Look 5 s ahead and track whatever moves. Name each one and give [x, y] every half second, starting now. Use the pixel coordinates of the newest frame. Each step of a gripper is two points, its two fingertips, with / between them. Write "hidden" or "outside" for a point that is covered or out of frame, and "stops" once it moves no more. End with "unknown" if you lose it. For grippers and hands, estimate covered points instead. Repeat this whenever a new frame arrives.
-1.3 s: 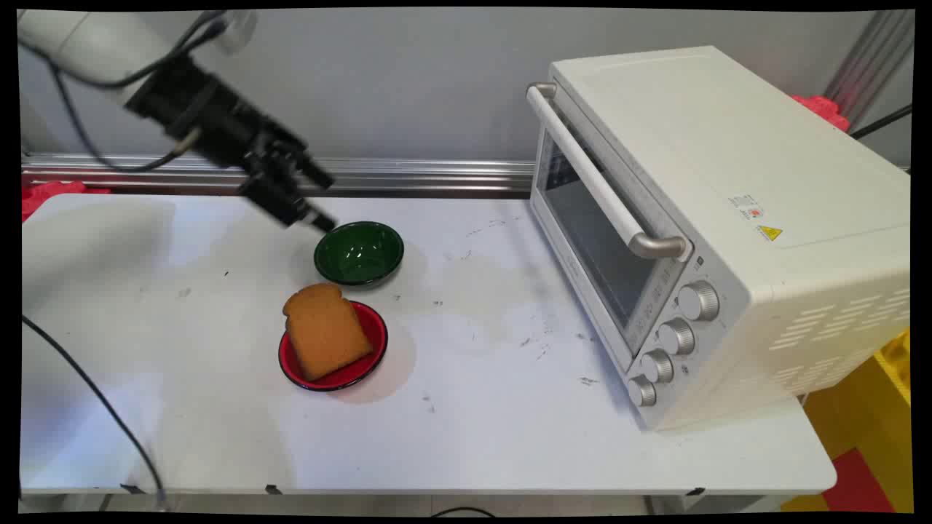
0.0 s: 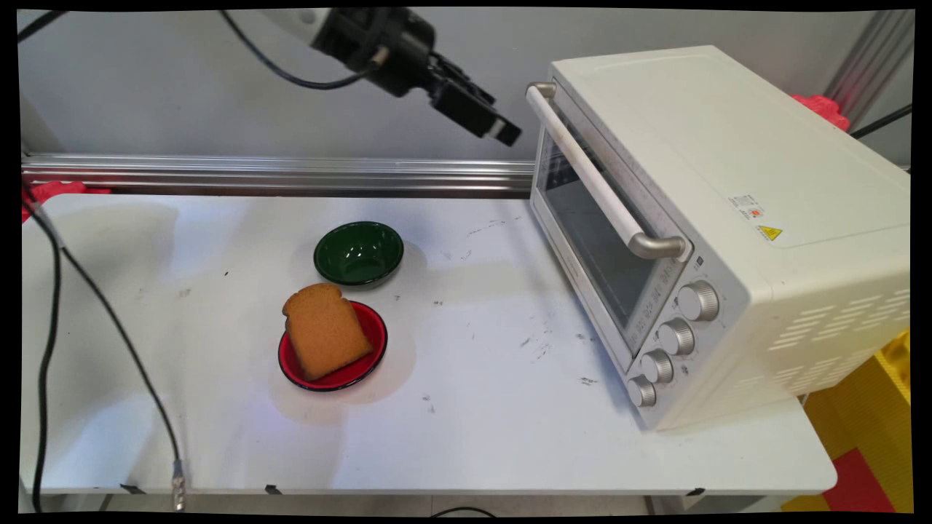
toaster oven door: [594, 218] [594, 218] [594, 218] [594, 218] [594, 218] [594, 218] [592, 219] [584, 221] [576, 222] [558, 229] [538, 240]
black robot gripper: [515, 140]/[492, 103] [540, 138]/[519, 104] [565, 137]/[546, 105] [589, 135]/[571, 106] [592, 138]/[575, 109] [595, 146]/[577, 117] [592, 156]/[575, 127] [579, 170]/[564, 141] [567, 183]/[553, 155] [537, 200]/[526, 172] [499, 217]/[490, 190]

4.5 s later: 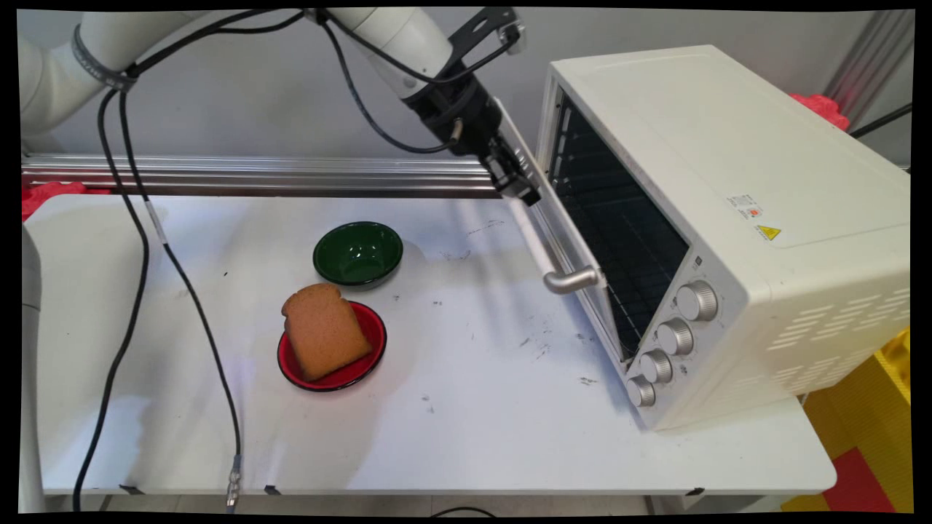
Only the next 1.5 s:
toaster oven door: [556, 230] [537, 241] [523, 251] [514, 258]
black robot gripper: [534, 201]/[524, 173] [496, 219]/[487, 191] [473, 238]/[465, 212] [459, 252]/[450, 226]

